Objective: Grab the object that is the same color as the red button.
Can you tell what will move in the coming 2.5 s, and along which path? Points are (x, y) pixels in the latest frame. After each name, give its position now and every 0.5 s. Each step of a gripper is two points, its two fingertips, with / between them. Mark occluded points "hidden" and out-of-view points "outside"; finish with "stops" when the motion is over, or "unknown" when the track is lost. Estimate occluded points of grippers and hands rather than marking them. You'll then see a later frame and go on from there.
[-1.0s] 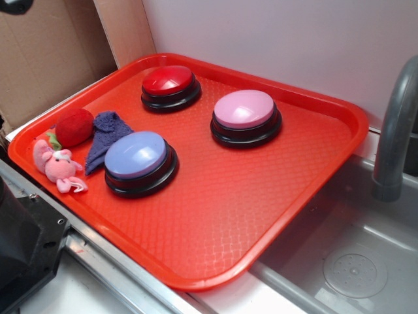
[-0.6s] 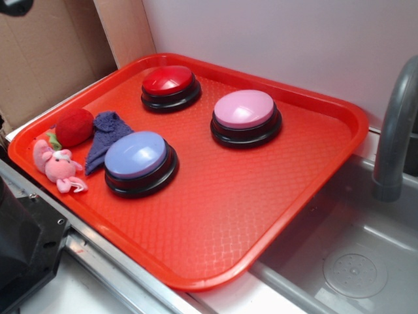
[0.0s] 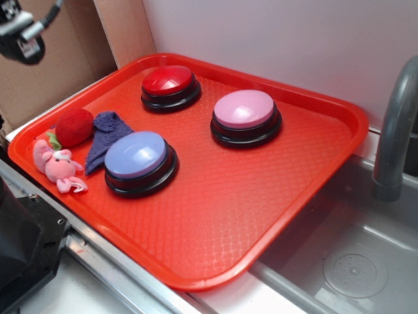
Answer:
red plush strawberry: (72, 129) (72, 129) (69, 131) (67, 132) (65, 117) (85, 72)
robot's right gripper: outside/(31, 57) (17, 78)/(57, 91) (45, 107)/(80, 117) (54, 128)/(87, 136) (60, 124)/(84, 129) (78, 69)/(105, 69)

